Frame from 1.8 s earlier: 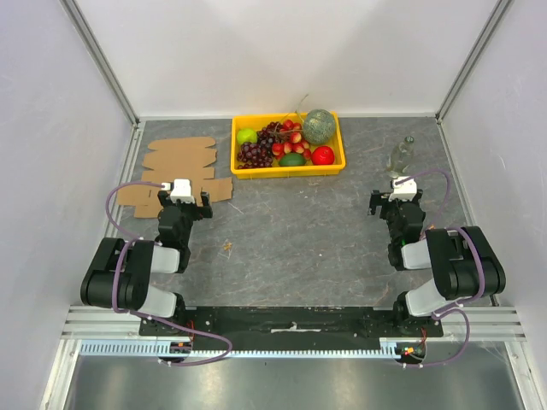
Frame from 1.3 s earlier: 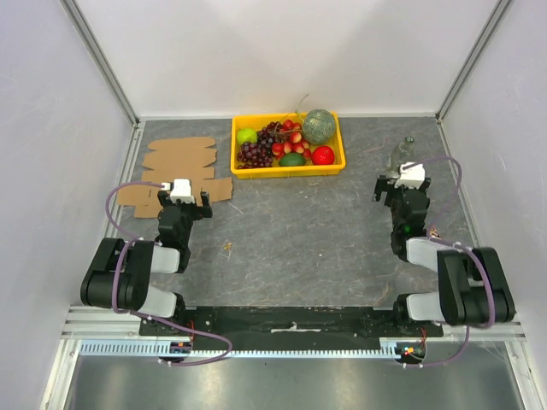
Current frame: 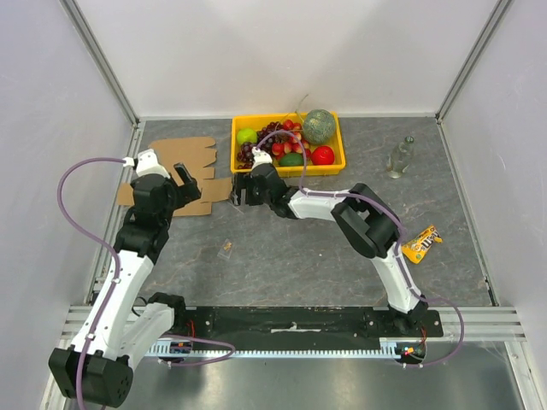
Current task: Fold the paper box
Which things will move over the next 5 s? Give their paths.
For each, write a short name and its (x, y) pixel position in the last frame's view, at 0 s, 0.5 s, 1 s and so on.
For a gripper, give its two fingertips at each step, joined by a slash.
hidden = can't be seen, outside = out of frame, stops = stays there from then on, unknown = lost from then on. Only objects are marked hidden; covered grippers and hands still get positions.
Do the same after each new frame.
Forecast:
brown cardboard box blank: (174, 178) (174, 178) (170, 182) (169, 182) (206, 151) (251, 169) (264, 243) (264, 271) (266, 257) (273, 266) (277, 274)
robot's left gripper: (166, 190)/(193, 180) (167, 192)/(193, 184) (166, 192)/(193, 184) (163, 192)/(186, 185) (156, 185)/(178, 178) (151, 177)/(175, 171) (152, 172)/(175, 166) (151, 166)/(175, 161) (154, 166)/(178, 161) (162, 170)/(185, 166) (185, 175)/(203, 174)
robot's right gripper: (232, 196)/(251, 193) (225, 190)/(236, 191) (222, 191)/(223, 191) (211, 190)/(211, 190) (227, 132)/(227, 132) (297, 180)/(297, 180) (305, 235)/(305, 235) (303, 259)/(303, 259) (304, 233)/(304, 233) (320, 216)/(335, 213) (324, 205)/(349, 200)

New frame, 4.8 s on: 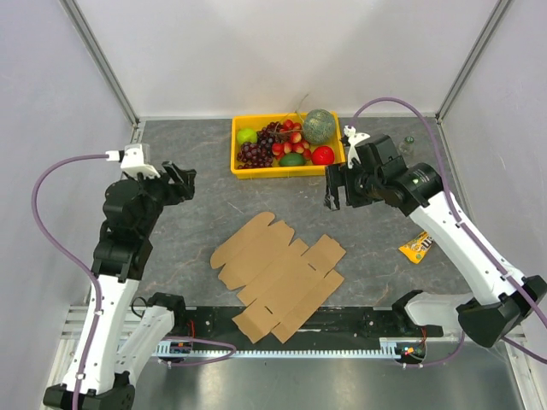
brown cardboard box blank: (277, 274) (277, 274) (277, 274) (277, 274) (276, 274) (275, 273) (278, 273) (278, 273) (280, 267) (284, 253) (290, 250)
robot's left gripper: (171, 173)/(194, 170) (229, 200)/(241, 203) (264, 243)/(267, 245) (266, 254)/(266, 254) (265, 260)/(265, 260) (268, 259)/(268, 259) (271, 259)/(271, 259) (272, 259)/(272, 259) (272, 242)/(273, 242) (271, 234)/(274, 235) (272, 253)/(274, 253)
robot's right gripper: (326, 202)/(354, 196) (328, 245)/(352, 247) (333, 273)/(352, 282) (326, 287)/(339, 294) (317, 290)/(326, 296) (318, 280)/(324, 284) (315, 276)/(318, 278) (317, 283)/(320, 285) (322, 262)/(322, 262) (326, 234)/(326, 234) (324, 224)/(324, 224)

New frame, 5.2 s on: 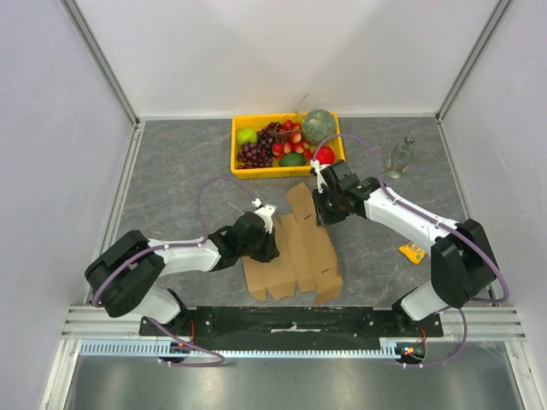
brown cardboard box blank: (291, 250) (299, 253) (305, 255) (305, 255) (305, 253) (303, 246) (302, 245) (305, 253) (307, 248) (302, 252) (300, 251)
robot's left gripper: (277, 253)/(278, 253) (282, 252)/(282, 252) (284, 252)/(284, 252) (284, 252)/(284, 252) (284, 252)/(284, 252) (275, 248)/(278, 249) (255, 215)/(258, 214) (271, 197)/(271, 197) (281, 184)/(281, 184) (288, 177)/(288, 177) (297, 171)/(297, 171)
robot's right gripper: (318, 224)/(323, 222) (328, 234)/(341, 232) (342, 243)/(355, 244) (346, 250)/(356, 253) (347, 248)/(349, 249) (346, 238)/(346, 238) (336, 221)/(336, 221) (338, 227)/(338, 227) (338, 222)/(338, 222) (326, 227)/(326, 227) (328, 224)/(328, 224)

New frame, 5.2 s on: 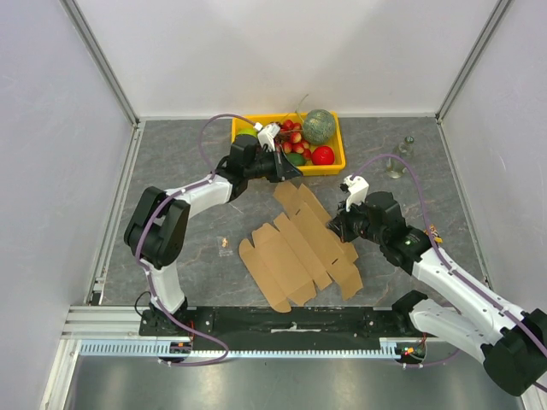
robot's left gripper: (302, 174)/(302, 174) (303, 187)/(303, 187) (303, 189)/(303, 189) (308, 191)/(308, 191) (313, 201)/(313, 201) (318, 203)/(318, 203) (298, 204)/(298, 204) (278, 205)/(278, 205) (273, 212)/(273, 212) (281, 212)/(281, 212) (285, 217)/(285, 217)

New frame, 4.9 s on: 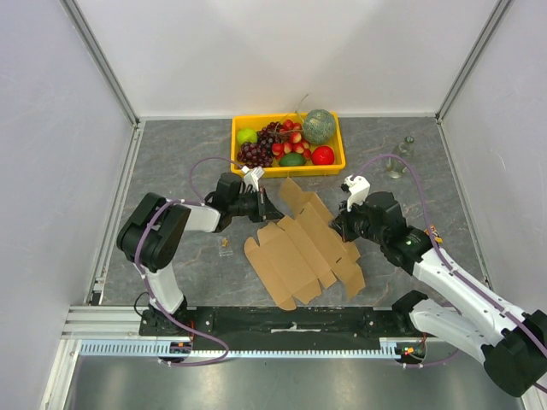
brown cardboard box blank: (303, 248) (304, 247) (304, 240) (312, 245) (313, 248) (314, 252) (315, 246) (315, 251) (315, 251) (315, 263) (315, 261)
robot's left gripper: (284, 217)/(284, 217) (295, 225)/(295, 225) (291, 224)/(291, 224) (261, 177)/(264, 176) (259, 179)/(265, 177) (275, 193)/(278, 194) (276, 212)/(278, 210) (287, 221)/(288, 220) (283, 219)/(285, 217) (285, 209)/(286, 208) (288, 217)/(288, 216)

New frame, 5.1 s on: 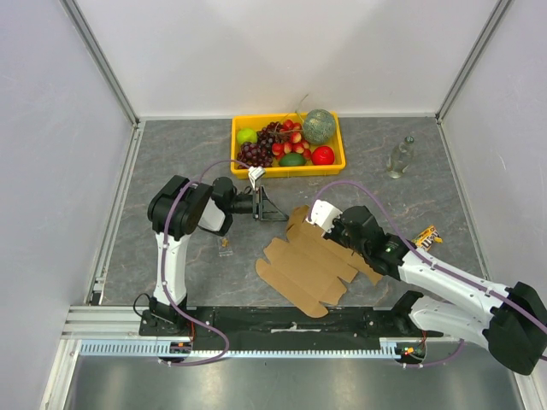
brown cardboard box blank: (315, 261) (313, 262) (313, 264) (314, 266) (315, 269) (316, 273) stops
robot's left gripper: (288, 218)/(288, 218) (289, 222)/(289, 222) (287, 228)/(288, 228) (288, 228)/(288, 228) (286, 237)/(287, 238) (284, 239)/(285, 241) (285, 246)/(287, 249) (286, 241)/(289, 250) (291, 232)/(297, 246) stops
robot's right gripper: (334, 222)/(334, 222) (330, 225)/(330, 225) (331, 226)/(331, 226) (328, 228)/(328, 228) (326, 232)/(326, 232) (325, 237)/(325, 237) (324, 241)/(324, 241) (324, 243)/(324, 243) stops

